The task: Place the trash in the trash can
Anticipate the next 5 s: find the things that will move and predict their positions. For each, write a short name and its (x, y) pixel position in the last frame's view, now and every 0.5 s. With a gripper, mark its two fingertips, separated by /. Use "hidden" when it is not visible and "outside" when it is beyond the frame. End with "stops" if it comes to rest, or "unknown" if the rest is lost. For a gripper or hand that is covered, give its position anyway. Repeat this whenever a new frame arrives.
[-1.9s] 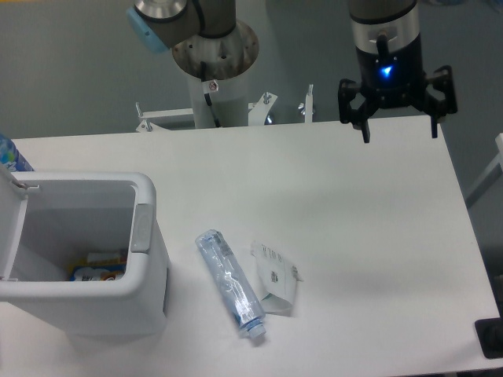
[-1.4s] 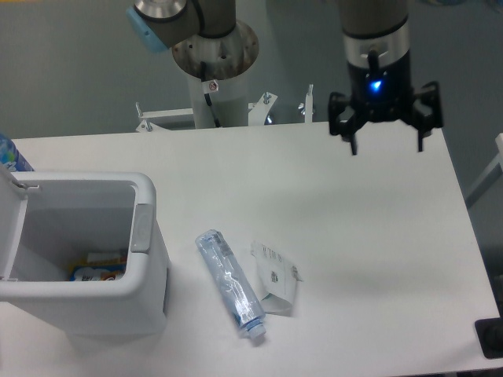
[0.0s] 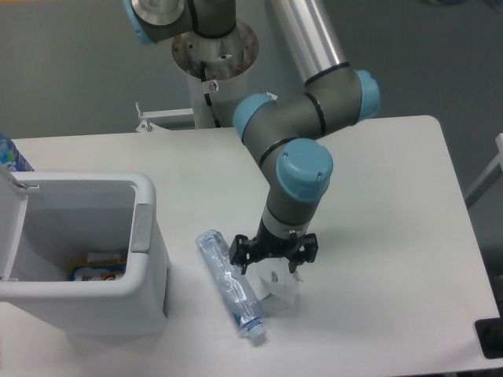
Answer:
white plastic wrapper: (276, 278) (276, 278) (281, 280) (288, 293) (319, 318) (345, 316) (323, 287) (205, 251) (74, 229) (65, 238) (84, 254)
gripper: (289, 270)/(244, 271) (282, 280)/(251, 283) (270, 280)/(268, 281) (274, 284)/(274, 284) (320, 300)/(320, 300) (359, 297)/(359, 297) (331, 260)/(331, 260) (185, 199)/(185, 199) (51, 187)/(51, 187) (51, 206)/(51, 206) (77, 231)/(76, 231)

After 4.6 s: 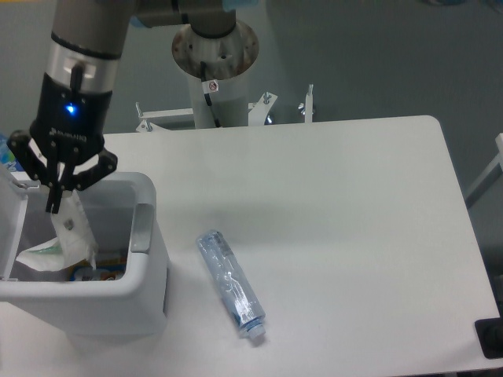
white plastic wrapper: (64, 240) (86, 256) (102, 269) stops
gripper: (54, 208)/(53, 208) (78, 233)/(76, 233) (89, 239)/(67, 236) (110, 234)/(52, 226) (149, 233)/(80, 227) (277, 265)/(223, 277) (304, 302)/(256, 319) (312, 316)/(268, 333) (317, 320)/(273, 337) (297, 329)/(253, 343) (284, 332)/(240, 344)

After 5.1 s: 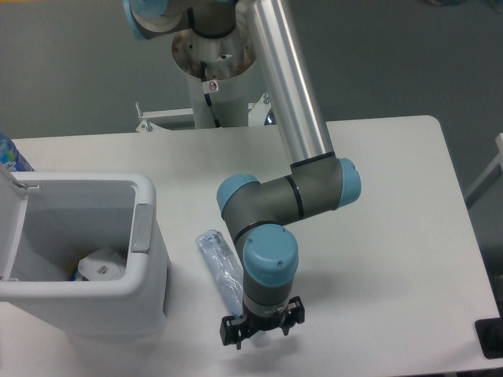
clear plastic bottle: (230, 284) (230, 284) (230, 284) (230, 284) (230, 284) (231, 284) (233, 284) (238, 284) (243, 284) (247, 283) (250, 283)
gripper: (283, 332)/(240, 345) (282, 333)/(242, 345) (280, 334)/(244, 346) (276, 334)/(245, 344) (275, 334)/(246, 343) (271, 335)/(249, 342) (270, 336)/(251, 342) (271, 339)/(253, 344) (273, 339)/(255, 344) (277, 335)/(259, 341) (284, 333)/(265, 338)

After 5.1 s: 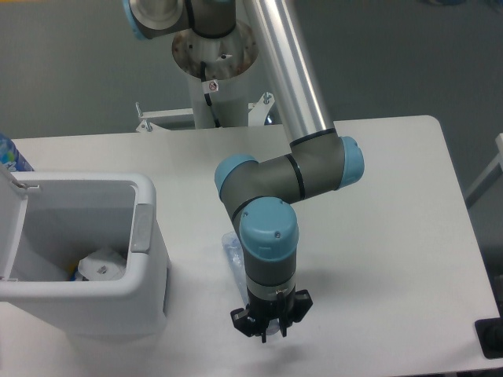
clear plastic bottle: (251, 283) (254, 282) (257, 281) (269, 285) (280, 289) (284, 285) (268, 263) (233, 220) (169, 204) (100, 194) (70, 217)
gripper: (284, 332)/(265, 338) (286, 330)/(267, 336) (289, 328)/(269, 334) (303, 328)/(283, 335) (327, 332)/(304, 341) (334, 320)/(308, 328) (317, 288)/(288, 295) (279, 230)/(245, 232) (250, 189)/(211, 189) (108, 206)/(68, 200) (69, 245)/(33, 239)

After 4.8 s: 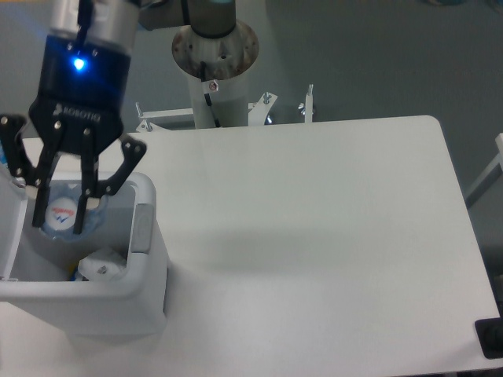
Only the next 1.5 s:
white plastic wrapper: (101, 268) (101, 268) (96, 277) (96, 277)
clear plastic bottle: (72, 210) (67, 231) (98, 253) (98, 253)
gripper: (78, 233)/(40, 227) (69, 260)/(35, 254) (94, 257)/(16, 242) (219, 261)/(147, 255)

